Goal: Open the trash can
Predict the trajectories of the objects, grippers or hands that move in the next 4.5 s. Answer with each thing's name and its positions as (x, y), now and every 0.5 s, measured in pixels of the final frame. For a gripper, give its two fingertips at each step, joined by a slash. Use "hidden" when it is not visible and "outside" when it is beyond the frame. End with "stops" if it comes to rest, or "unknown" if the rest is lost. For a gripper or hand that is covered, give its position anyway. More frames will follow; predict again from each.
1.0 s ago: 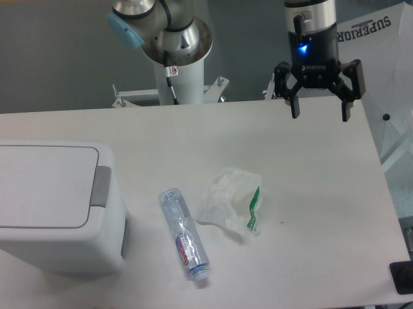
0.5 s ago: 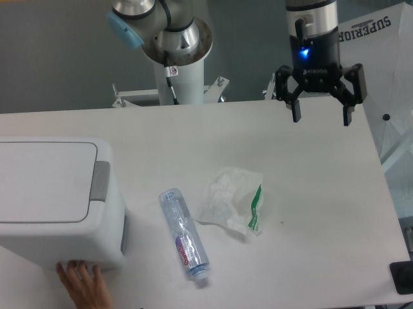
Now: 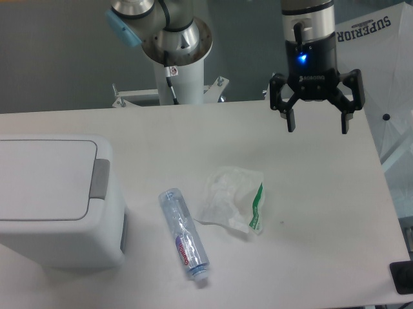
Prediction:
gripper: (344, 130)/(295, 129) (320, 141)/(268, 145) (246, 172)/(197, 177) (202, 188)/(154, 192) (173, 185)/(124, 184) (160, 184)/(110, 183) (157, 185)/(108, 184) (158, 187)/(109, 186) (158, 188)/(110, 187) (180, 181)/(126, 180)

